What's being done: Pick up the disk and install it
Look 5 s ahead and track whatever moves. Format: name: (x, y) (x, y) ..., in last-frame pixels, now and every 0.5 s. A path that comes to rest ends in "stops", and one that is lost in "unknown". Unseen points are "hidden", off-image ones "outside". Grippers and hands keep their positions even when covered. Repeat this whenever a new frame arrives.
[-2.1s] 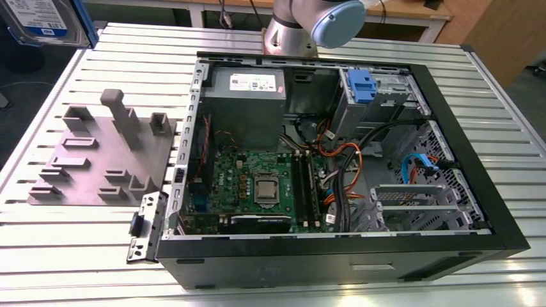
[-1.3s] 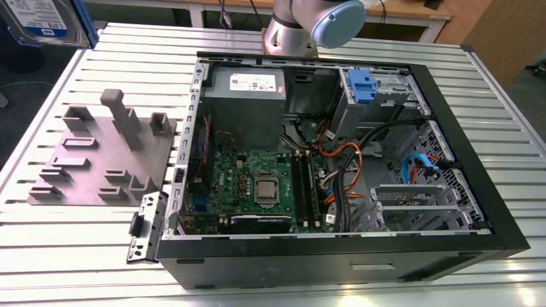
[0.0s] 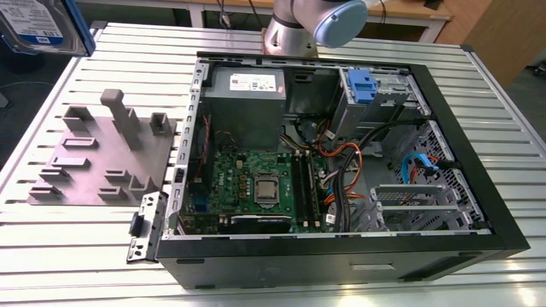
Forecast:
hard disk in blue caddy: (40, 18) (44, 19) (47, 20) (48, 21) (50, 21) (51, 22) (53, 22) (54, 23) (56, 24) stops

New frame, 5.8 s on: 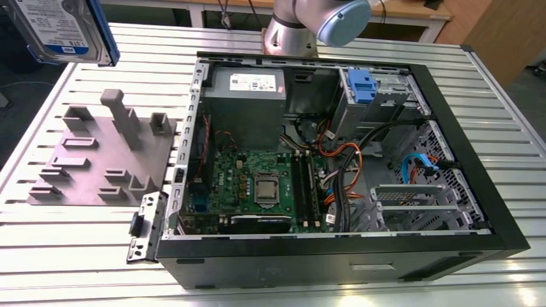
hard disk in blue caddy: (62, 25) (62, 24) (62, 23) (62, 22) (63, 22) (66, 22) (68, 22) (70, 23) (72, 23) stops

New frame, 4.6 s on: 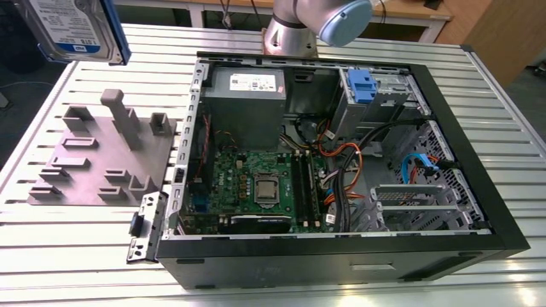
hard disk in blue caddy: (74, 24) (76, 25) (78, 26) (82, 26) (85, 26) (86, 26) (86, 27) (86, 28) (91, 29) (93, 30) (96, 31)

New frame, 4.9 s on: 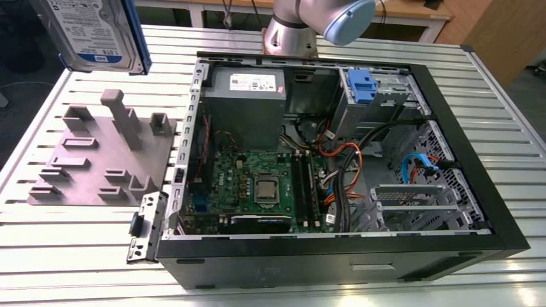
hard disk in blue caddy: (94, 31) (104, 31) (112, 32) (118, 32) (119, 32) (120, 32) (122, 32) (125, 32) (126, 32) stops

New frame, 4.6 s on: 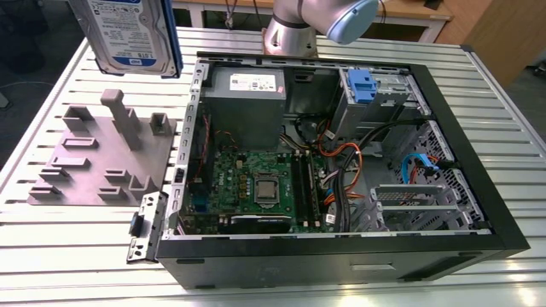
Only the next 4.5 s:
hard disk in blue caddy: (128, 32) (130, 32) (131, 32) (133, 32) (135, 32) (136, 32) (138, 32) stops

